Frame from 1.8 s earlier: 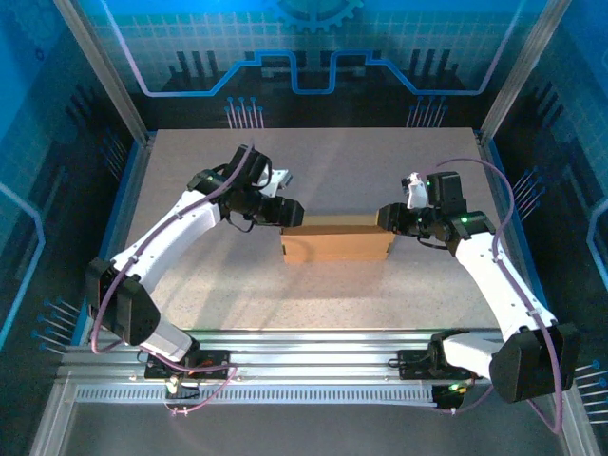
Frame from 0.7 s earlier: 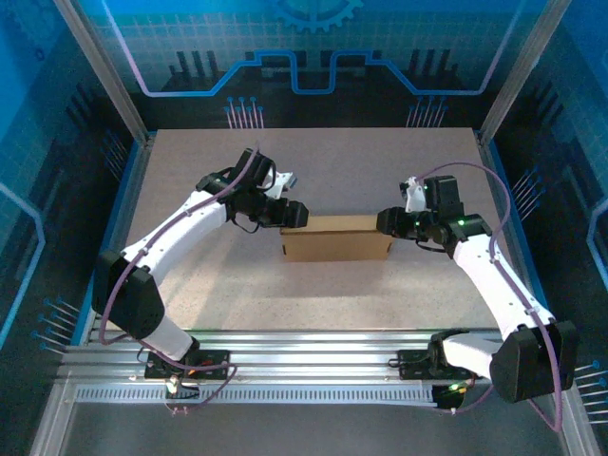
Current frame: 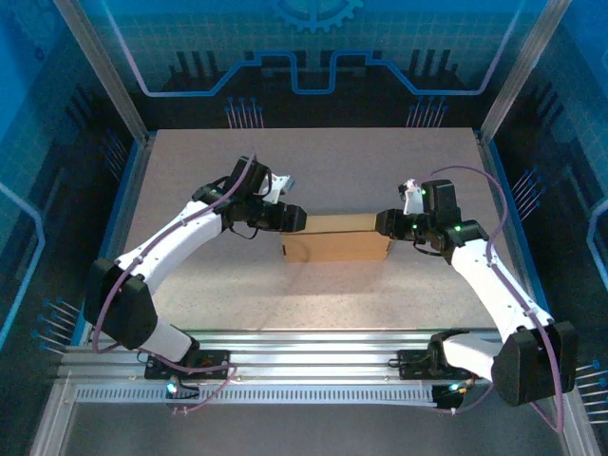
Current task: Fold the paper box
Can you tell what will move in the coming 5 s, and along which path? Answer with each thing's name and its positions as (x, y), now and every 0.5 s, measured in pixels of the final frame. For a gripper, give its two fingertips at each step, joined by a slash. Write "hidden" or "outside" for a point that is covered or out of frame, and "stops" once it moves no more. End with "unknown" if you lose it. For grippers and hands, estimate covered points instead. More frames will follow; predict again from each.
robot's left gripper: (290, 224)/(306, 225) (290, 226)/(307, 226) (291, 226)/(307, 227) (291, 222)/(310, 222) (278, 212)/(303, 213) (266, 248)/(289, 247) (264, 245)/(287, 244) (263, 246)/(286, 246) (261, 247)/(285, 247) (258, 249)/(282, 250) (251, 250)/(275, 253)
robot's right gripper: (375, 222)/(383, 223) (370, 219)/(378, 220) (369, 222)/(378, 223) (360, 222)/(374, 221) (337, 222)/(363, 203) (319, 232)/(335, 201) (319, 240)/(331, 208) (313, 244)/(322, 214) (311, 247)/(318, 222) (312, 252)/(317, 234) (310, 239)/(314, 222)

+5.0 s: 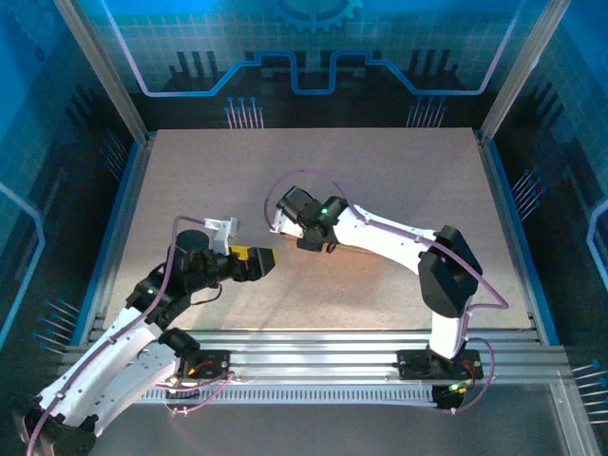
brown cardboard box: (331, 231) (323, 224) (315, 218) stops
robot's left gripper: (251, 250)/(275, 253) (241, 249)/(267, 252) (235, 250)/(261, 253) (236, 250)/(262, 253) (236, 250)/(262, 253) (239, 252)/(265, 253) (246, 253)/(273, 252) (250, 233)/(280, 228) (203, 212)/(239, 209) (200, 235)/(234, 232) (196, 222)/(229, 222)
robot's right gripper: (310, 240)/(314, 223) (296, 228)/(299, 211) (291, 221)/(293, 206) (287, 228)/(291, 207) (286, 232)/(294, 206) (289, 235)/(303, 207) (300, 220)/(325, 199) (338, 219)/(368, 206) (358, 227)/(390, 217) (364, 228)/(397, 220) (367, 225)/(401, 218)

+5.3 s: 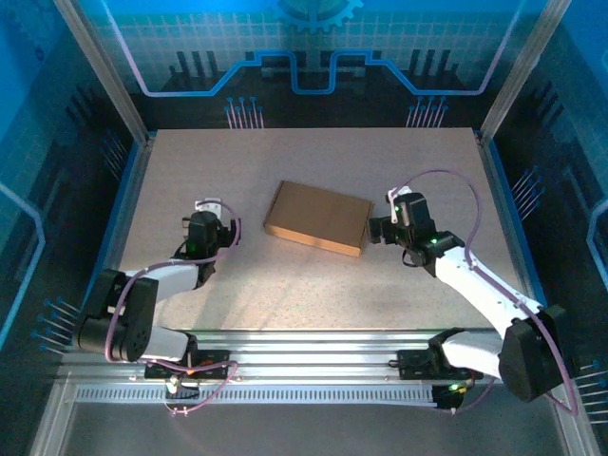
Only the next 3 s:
robot's right gripper: (374, 223)/(408, 217) (382, 217)/(417, 213) (392, 210)/(428, 205) (388, 220)/(421, 214) (398, 218)/(431, 214) (395, 214)/(428, 210) (393, 212)/(424, 208)

